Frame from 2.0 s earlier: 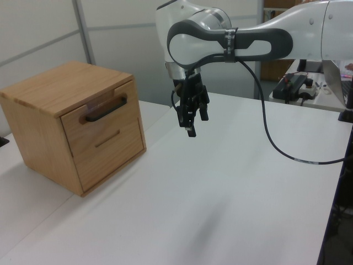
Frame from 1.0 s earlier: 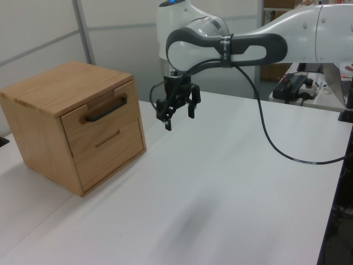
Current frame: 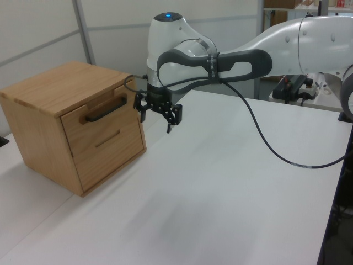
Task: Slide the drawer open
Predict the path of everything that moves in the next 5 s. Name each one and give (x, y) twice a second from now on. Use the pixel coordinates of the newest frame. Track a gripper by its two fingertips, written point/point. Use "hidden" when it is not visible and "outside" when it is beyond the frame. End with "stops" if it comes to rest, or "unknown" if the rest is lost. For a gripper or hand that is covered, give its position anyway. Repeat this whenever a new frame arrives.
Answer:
wooden drawer with black handle: (89, 113) (89, 113) (89, 113) (89, 113) (89, 113) (93, 114) (100, 118) (107, 121) (114, 124) (122, 128) (126, 130)
gripper: (168, 131)/(144, 121) (140, 127)/(120, 109) (126, 123)/(109, 103) (115, 114)/(108, 103) (112, 112)/(110, 108) (116, 114)/(114, 110) (128, 118)/(125, 114) (138, 123)/(135, 119) (146, 128)/(143, 124) (156, 141)/(152, 138) (166, 136)/(162, 134)

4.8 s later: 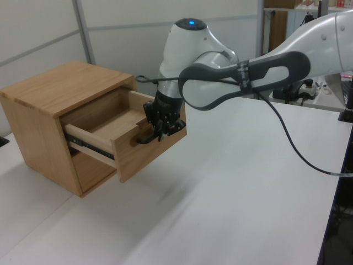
gripper: (160, 139)/(156, 136) (173, 134)/(169, 131) (177, 126)/(164, 120) (202, 129)/(171, 129) (205, 125)/(179, 135) (208, 122)/(188, 136) (213, 118)/(194, 133) (212, 118)/(196, 134) (218, 122)/(203, 138) stops

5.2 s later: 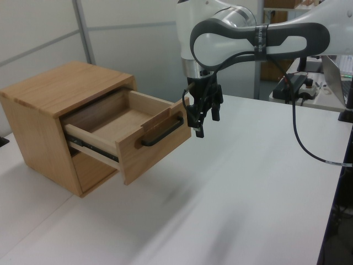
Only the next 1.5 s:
gripper: (216, 121)/(201, 136) (211, 122)/(193, 136) stops

